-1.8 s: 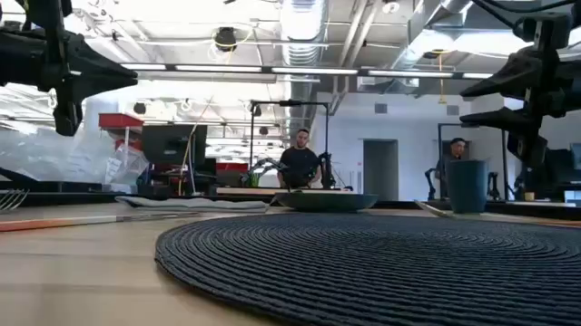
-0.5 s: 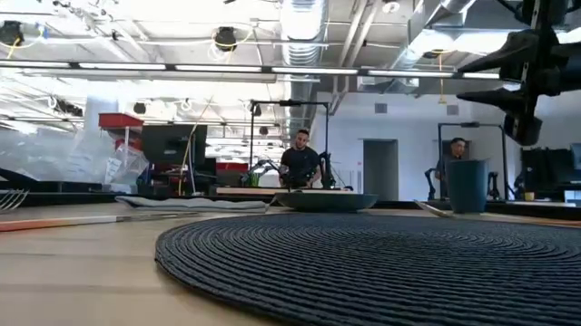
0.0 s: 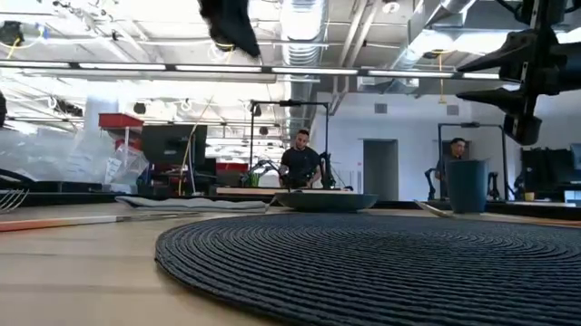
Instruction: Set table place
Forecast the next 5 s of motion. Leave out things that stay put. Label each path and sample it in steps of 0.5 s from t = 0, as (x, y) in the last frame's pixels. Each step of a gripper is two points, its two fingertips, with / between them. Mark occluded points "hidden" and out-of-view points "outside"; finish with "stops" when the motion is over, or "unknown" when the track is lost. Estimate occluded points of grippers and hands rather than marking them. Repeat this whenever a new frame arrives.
knife with orange handle: (91, 220) (91, 220) (91, 220) (95, 221) (100, 220) (101, 219) (100, 221) (98, 222) (96, 226) (93, 231) (93, 234)
left gripper: (258, 56)/(253, 53) (208, 156)/(196, 153) (149, 206)/(131, 205) (115, 221)/(99, 216) (128, 209)/(120, 203) (146, 197)/(139, 193) (146, 206)/(131, 204) (145, 215)/(123, 215) (144, 222)/(124, 220) (143, 227)/(126, 224) (143, 230)/(129, 226)
right gripper: (456, 70)/(456, 95) (458, 77)/(458, 103) (459, 80)/(458, 105) (460, 79)/(460, 104) (461, 78)/(461, 104) (461, 79)/(460, 105) (461, 80)/(461, 107) (461, 82)/(461, 108) stops

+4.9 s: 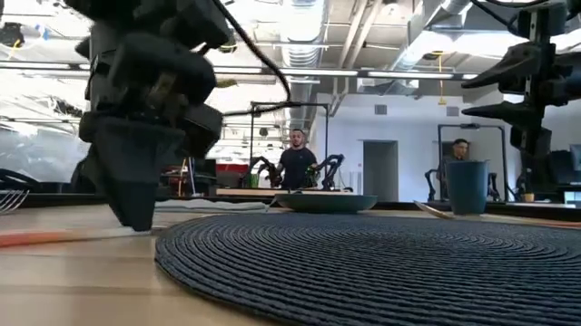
round dark woven placemat: (390, 263) (398, 262) (406, 261) (414, 260) stops
knife with orange handle: (91, 235) (103, 232) (115, 229) (127, 226) (133, 224) (139, 222) (145, 219) stops
left gripper: (143, 231)/(128, 226) (143, 227)/(131, 223) (144, 223)/(133, 219) (145, 219)/(136, 216) (152, 184)/(139, 184) (159, 149)/(142, 152) (165, 114)/(144, 120) (173, 141)/(153, 145) (181, 168)/(161, 169) (189, 196)/(170, 194) (151, 224)/(138, 216)

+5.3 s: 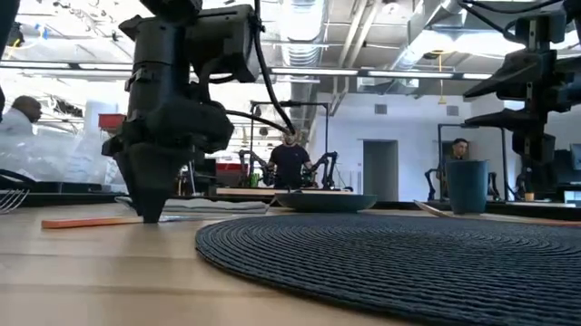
round dark woven placemat: (414, 260) (414, 260) (427, 259) (427, 259) (427, 259) (427, 259) (427, 259) (412, 258) (404, 248) stops
knife with orange handle: (145, 219) (156, 216) (471, 224) (481, 224) stops
left gripper: (152, 224)/(143, 217) (160, 212)/(154, 209) (225, 147)/(220, 144) (319, 114)/(309, 126) (330, 107)/(321, 120) (296, 198)/(289, 200) (275, 221)/(265, 229) (260, 222)/(253, 226) (274, 208)/(269, 209) (274, 201)/(269, 202) (267, 216)/(261, 219)
right gripper: (462, 95)/(464, 122) (462, 95)/(464, 122) (463, 97)/(461, 125) (468, 98)/(460, 125) (507, 168)/(514, 171) (524, 201)/(529, 202) (536, 220)/(543, 221) (573, 222)/(575, 223) (579, 211)/(579, 212) (536, 202)/(541, 203) (531, 217)/(538, 219)

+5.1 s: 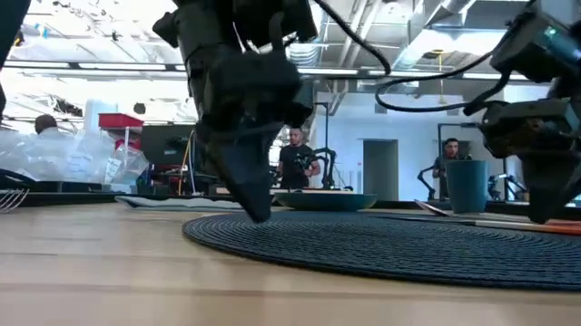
round dark woven placemat: (403, 245) (401, 245) (396, 239) (379, 237) (376, 237) (385, 238) (376, 236) stops
knife with orange handle: (483, 224) (485, 224) (486, 225) (474, 225) (471, 225) (484, 226) stops
spoon with orange handle: (497, 217) (497, 217) (497, 217) (497, 217) (497, 217) (497, 217) (497, 217) (497, 217) (497, 217) (486, 203) (475, 188)
left gripper: (265, 220)/(259, 223) (259, 226)/(252, 227) (250, 222)/(244, 223) (242, 213)/(237, 213) (234, 220)/(229, 220) (252, 196)/(247, 197) (273, 133)/(267, 137) (280, 128)/(270, 136) stops
right gripper: (533, 221)/(540, 223) (571, 224)/(578, 225) (579, 220)/(579, 221) (491, 193)/(497, 196) (502, 215)/(510, 217) (520, 215)/(530, 217) (495, 188)/(502, 194) (496, 188)/(505, 196) (486, 213)/(496, 214) (476, 199)/(484, 200) (467, 184)/(473, 187)

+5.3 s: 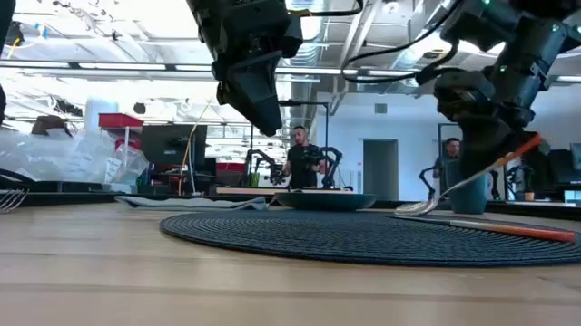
spoon with orange handle: (468, 179) (456, 210) (448, 215) (448, 215) (448, 215) (448, 215) (448, 215) (445, 215) (437, 215) stops
left gripper: (280, 128)/(270, 136) (278, 128)/(268, 136) (277, 129)/(267, 137) (272, 131)/(263, 138) (270, 132)/(261, 139) (266, 134)/(257, 141) (266, 134)/(257, 141) (266, 134)/(257, 141) (272, 135)/(263, 142) (303, 138)/(295, 145) (327, 141)/(319, 149)
right gripper: (461, 176)/(467, 179) (451, 170)/(458, 173) (428, 172)/(440, 181) (412, 186)/(429, 195) (403, 182)/(412, 192) (398, 185)/(413, 203) (402, 189)/(413, 205) (404, 197)/(417, 209) (393, 196)/(405, 207) (397, 189)/(407, 202) (397, 182)/(407, 196)

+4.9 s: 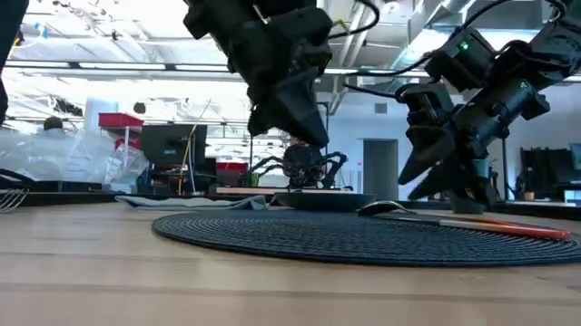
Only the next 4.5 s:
knife with orange handle: (472, 225) (472, 225) (472, 225) (472, 225) (472, 225) (469, 225) (467, 225) (464, 225) stops
spoon with orange handle: (437, 215) (437, 215) (437, 215) (437, 215) (437, 215) (454, 205) (472, 195) (460, 204) (448, 214) (443, 218)
left gripper: (328, 141)/(320, 148) (322, 142)/(312, 156) (316, 149)/(310, 162) (314, 151)/(309, 163) (314, 151)/(309, 163) (310, 153)/(305, 163) stops
right gripper: (399, 184)/(409, 198) (390, 173)/(399, 187) (398, 176)/(409, 189) (409, 188)/(419, 203) (396, 197)/(408, 209) (411, 190)/(419, 197) (426, 183)/(431, 186) (423, 185)/(428, 188) (420, 187)/(425, 189) (404, 172)/(412, 179)

